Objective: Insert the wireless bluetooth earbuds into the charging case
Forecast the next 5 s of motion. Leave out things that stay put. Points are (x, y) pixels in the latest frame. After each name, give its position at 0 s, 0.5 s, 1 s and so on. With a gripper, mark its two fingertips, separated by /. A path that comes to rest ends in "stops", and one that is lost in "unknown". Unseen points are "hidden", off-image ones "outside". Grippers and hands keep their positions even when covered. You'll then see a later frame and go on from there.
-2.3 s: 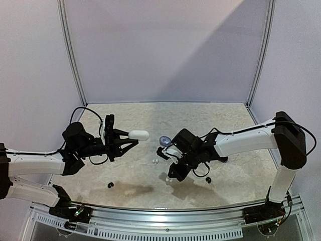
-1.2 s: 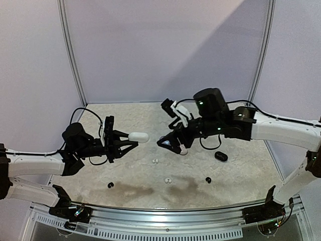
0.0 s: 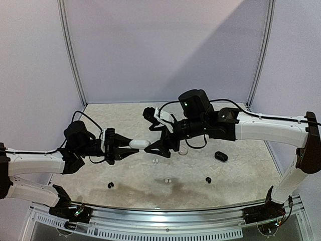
white charging case: (140, 144) (141, 146) (141, 146) (141, 146) (141, 146) (141, 143) (136, 141) (129, 140) stops
robot's left gripper: (138, 144)/(138, 151) (139, 147)/(139, 154) (139, 146)/(139, 153) (140, 148)/(139, 154) (140, 148)/(139, 154) (139, 145)/(139, 150) (132, 142)/(132, 147) (127, 142)/(127, 147) stops
robot's right gripper: (146, 149)/(151, 128) (147, 144)/(152, 125) (145, 143)/(151, 124) (144, 143)/(149, 124) (143, 140)/(148, 121) (144, 137)/(148, 118) (157, 108)/(165, 103) (154, 145)/(158, 142) (155, 157)/(158, 154) (154, 160)/(157, 158) (154, 162)/(156, 161)

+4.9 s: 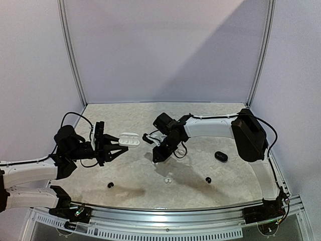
white charging case: (129, 140) (129, 141) (130, 145) (130, 147) (131, 148) (131, 148) (131, 147) (132, 144) stops
white earbud: (155, 163) (157, 164) (158, 106) (142, 133) (134, 146) (134, 147) (134, 146) (134, 142) stops
robot's left gripper: (127, 142)/(127, 147) (127, 142)/(127, 148) (128, 146)/(128, 152) (129, 149)/(128, 155) (129, 149)/(129, 156) (130, 150)/(129, 156) (130, 149)/(130, 154) (130, 146)/(130, 151) stops
robot's right gripper: (154, 162)/(156, 160) (156, 162)/(157, 162) (161, 110)/(161, 109) (132, 144)/(132, 143) (137, 148)/(137, 147) (137, 148)/(137, 147) (137, 146)/(137, 145) (137, 142)/(137, 141) stops

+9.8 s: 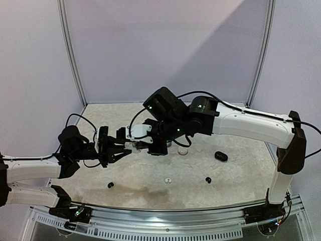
white charging case: (133, 146) (133, 145) (133, 143) (133, 140) stops
white earbud: (135, 146) (135, 146) (139, 143) (160, 129) (174, 156) (175, 165) stops
robot's left gripper: (131, 145)/(131, 151) (131, 145)/(131, 151) (130, 143)/(131, 148) (129, 141)/(130, 145) stops
robot's right gripper: (139, 147)/(138, 146) (139, 146)/(139, 145) (142, 143)/(142, 142) (154, 130)/(154, 129) (175, 153)/(175, 152) (175, 163)/(176, 163) (175, 161)/(180, 159) (162, 139)/(170, 131) (143, 134)/(148, 120) (137, 139)/(139, 129) (138, 137)/(138, 135)

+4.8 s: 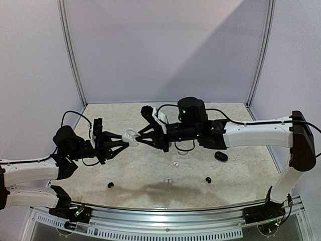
white charging case: (131, 138) (139, 139) (136, 140) hidden hidden hidden hidden hidden hidden hidden (136, 149)
robot's left gripper: (128, 138)/(128, 143) (127, 132)/(130, 151) (129, 138)/(131, 154) (132, 140)/(134, 151) (133, 138)/(136, 148) (134, 137)/(136, 146) (134, 137)/(136, 144) (134, 137)/(136, 145) (135, 139)/(136, 144) (135, 143)/(136, 149) (136, 151)/(136, 157)
robot's right gripper: (137, 139)/(138, 134) (142, 138)/(143, 136) (142, 130)/(143, 128) (144, 130)/(144, 128) (142, 130)/(142, 128) (140, 129)/(141, 127) (140, 130)/(140, 128) (140, 130)/(140, 128) (139, 130)/(140, 129) (139, 136)/(139, 131) (140, 143)/(141, 137)

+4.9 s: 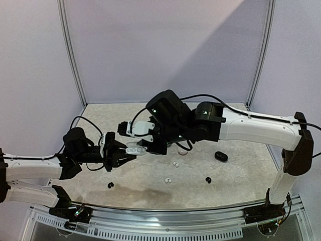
robot's right gripper: (140, 143)/(141, 137) (141, 146)/(142, 139) (140, 137)/(143, 122) (161, 120)/(172, 109) (138, 151)/(143, 128) (139, 152)/(143, 131) (139, 150)/(145, 131) (140, 147)/(146, 131) (142, 139)/(148, 126) (141, 137)/(148, 124) (139, 136)/(145, 122)

